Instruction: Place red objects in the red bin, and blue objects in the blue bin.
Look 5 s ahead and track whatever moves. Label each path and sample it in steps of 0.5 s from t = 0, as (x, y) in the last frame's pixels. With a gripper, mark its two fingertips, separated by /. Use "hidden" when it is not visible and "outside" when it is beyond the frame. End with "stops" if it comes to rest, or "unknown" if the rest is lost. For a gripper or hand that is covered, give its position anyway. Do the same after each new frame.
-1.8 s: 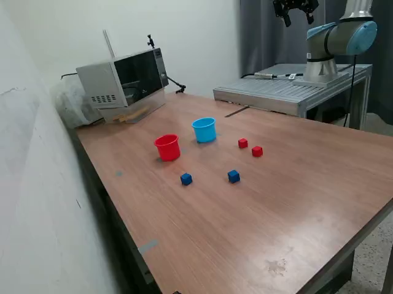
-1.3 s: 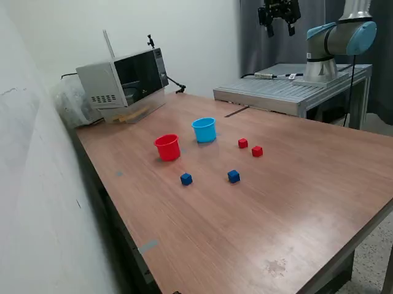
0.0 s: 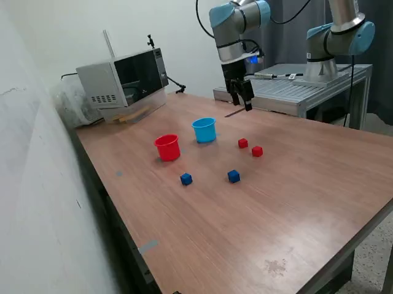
red cube: (243, 143) (243, 143) (243, 143) (243, 143) (241, 141) (237, 137) (211, 116) (179, 107) (166, 119) (165, 127) (165, 135)
gripper: (238, 105)/(249, 110) (240, 122)/(251, 128) (238, 130)/(249, 137) (237, 136)/(248, 144) (242, 141)/(245, 144) (239, 138)/(239, 138) (214, 116)/(214, 116) (178, 107)/(178, 107) (167, 122)/(167, 122) (168, 134)/(168, 134) (165, 134)/(165, 134)

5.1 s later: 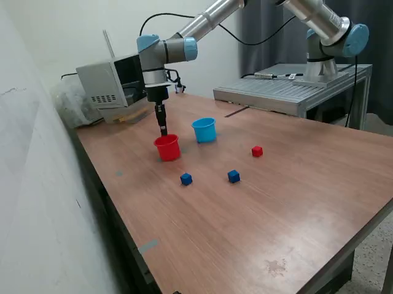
red cube: (257, 151) (257, 151) (257, 151) (257, 151) (257, 151) (257, 151) (257, 151) (254, 149) (242, 137) (214, 120) (191, 124)
gripper: (165, 134)/(165, 134) (167, 122)/(169, 127) (214, 105)/(228, 107) (252, 109)/(271, 111) (255, 127)/(275, 130) (254, 143)/(273, 148) (249, 143)/(266, 149) (258, 151)/(258, 151) (245, 135)/(245, 135) (211, 115)/(211, 115) (171, 108)/(171, 108)

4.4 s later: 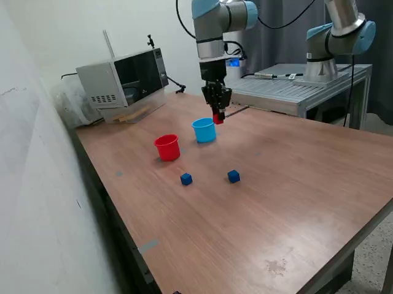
red cube: (218, 119) (196, 123) (173, 128) hidden hidden hidden hidden hidden hidden hidden hidden
gripper: (219, 119)/(219, 119) (176, 107)/(176, 107) (166, 123)/(166, 123) (167, 133)/(167, 133) (167, 127)/(170, 134) (192, 128)/(200, 135) (223, 132)/(237, 140) (229, 140)/(245, 149) (229, 158)/(244, 169) (229, 164)/(244, 175) (229, 167)/(244, 179)

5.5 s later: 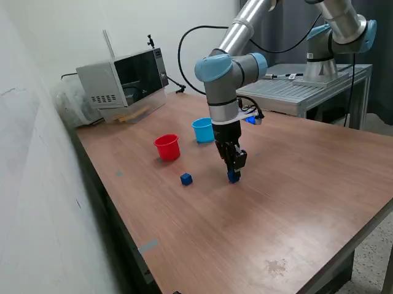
blue cube: (233, 176) (217, 137) (195, 90) (195, 92) (204, 103) (204, 109) hidden hidden hidden hidden hidden
gripper: (235, 175)/(235, 175) (220, 138)/(220, 138) (197, 90)/(197, 90) (196, 92)/(196, 92) (206, 103)/(206, 103) (205, 109)/(205, 109) (202, 105)/(208, 111) (196, 102)/(204, 107) (191, 98)/(204, 101) (180, 121)/(195, 125) (179, 150)/(193, 157)

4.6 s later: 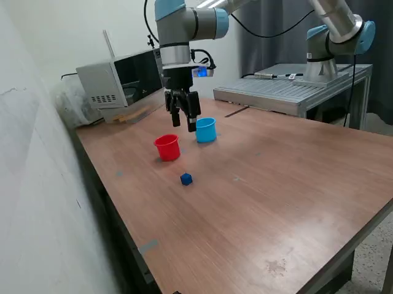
blue cube: (186, 179) (186, 179) (186, 179) (186, 179) (186, 179) (185, 176) (181, 162) (177, 148) (183, 113) (191, 95) (201, 103)
gripper: (178, 126)/(193, 131) (179, 154)/(193, 161) (183, 170)/(197, 179) (183, 174)/(197, 184) (181, 174)/(195, 183) (185, 178)/(190, 182) (185, 179)/(185, 179) (178, 150)/(178, 150) (183, 104)/(183, 104) (188, 94)/(188, 94) (204, 105)/(204, 105)

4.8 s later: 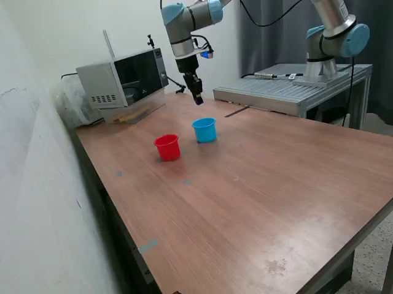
blue cube: (198, 100) (204, 107) hidden hidden hidden hidden hidden hidden hidden hidden hidden
gripper: (199, 102)/(199, 102) (205, 108)/(205, 108) (204, 110)/(204, 110) (199, 106)/(209, 112) (199, 105)/(209, 110) (212, 69)/(223, 72) (237, 35)/(251, 35) (257, 22)/(272, 20) (263, 22)/(279, 20) stops

